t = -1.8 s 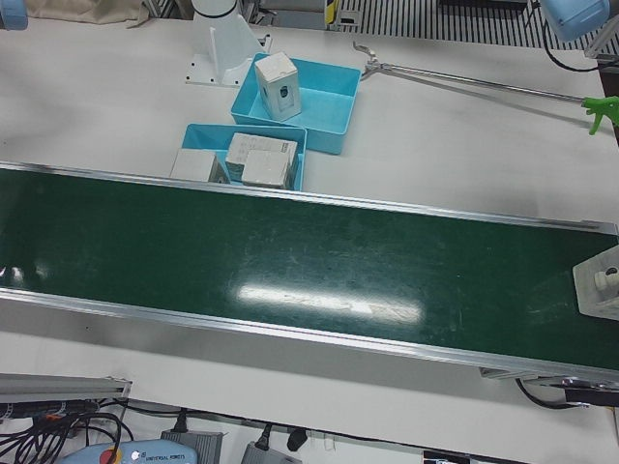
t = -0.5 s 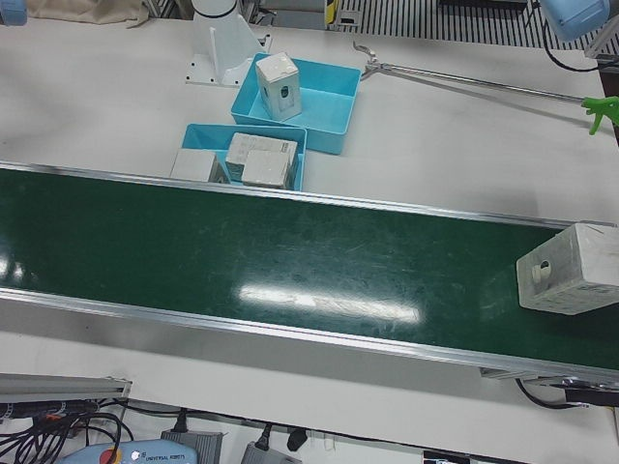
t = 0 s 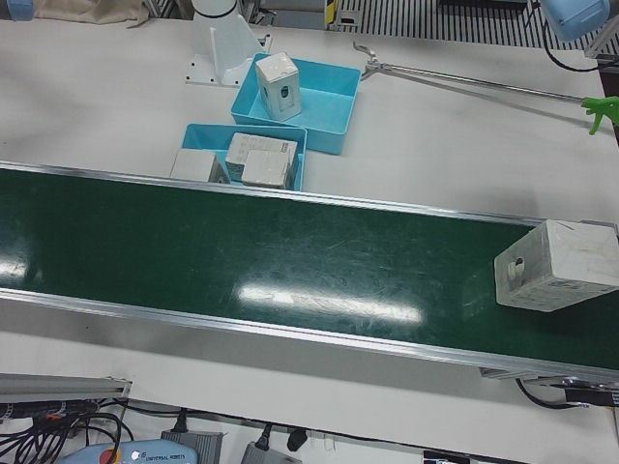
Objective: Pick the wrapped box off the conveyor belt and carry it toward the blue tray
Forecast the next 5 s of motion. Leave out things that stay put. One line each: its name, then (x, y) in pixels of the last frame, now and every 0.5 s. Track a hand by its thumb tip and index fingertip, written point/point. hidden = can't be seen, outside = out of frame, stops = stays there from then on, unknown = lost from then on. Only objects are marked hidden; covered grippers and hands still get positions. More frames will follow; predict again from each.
white plastic-wrapped box: (555, 266) (530, 263) (504, 260) (480, 257) (456, 254) (431, 251) (407, 249) (384, 246) (360, 243) (335, 240) (309, 237)

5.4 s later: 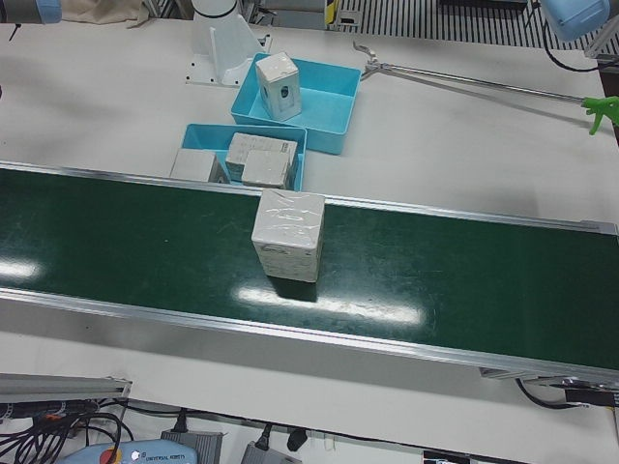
white plastic-wrapped box: (289, 235) (266, 232) (244, 230) (221, 227) (199, 225) (177, 222) (154, 219) (133, 217) (111, 214) (98, 211) (95, 205)
black and white robot hand: outside outside outside (44, 136)/(0, 231) (46, 142)/(0, 238) (50, 149)/(2, 245) (65, 159)/(18, 252) (79, 167)/(39, 257) (93, 174)/(60, 261) (101, 179)/(76, 252) (103, 177)/(87, 223)

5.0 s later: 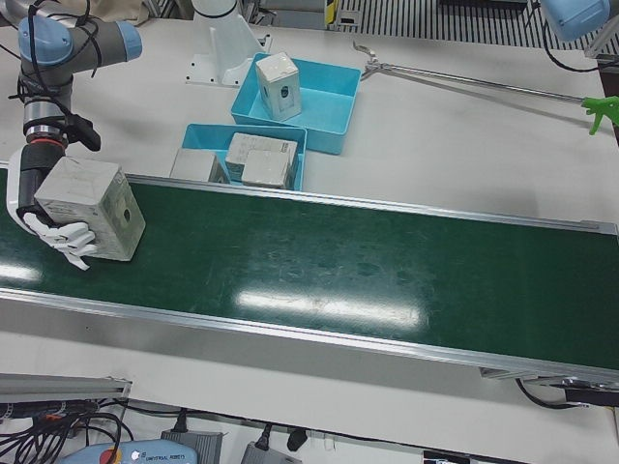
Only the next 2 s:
white plastic-wrapped box: (94, 209) (120, 151) (147, 103) (183, 103) (218, 104)
black and white robot hand: (102, 181)/(86, 227) (125, 118)/(108, 159) (149, 65)/(133, 104) (175, 58)/(167, 109) (201, 51)/(201, 115)

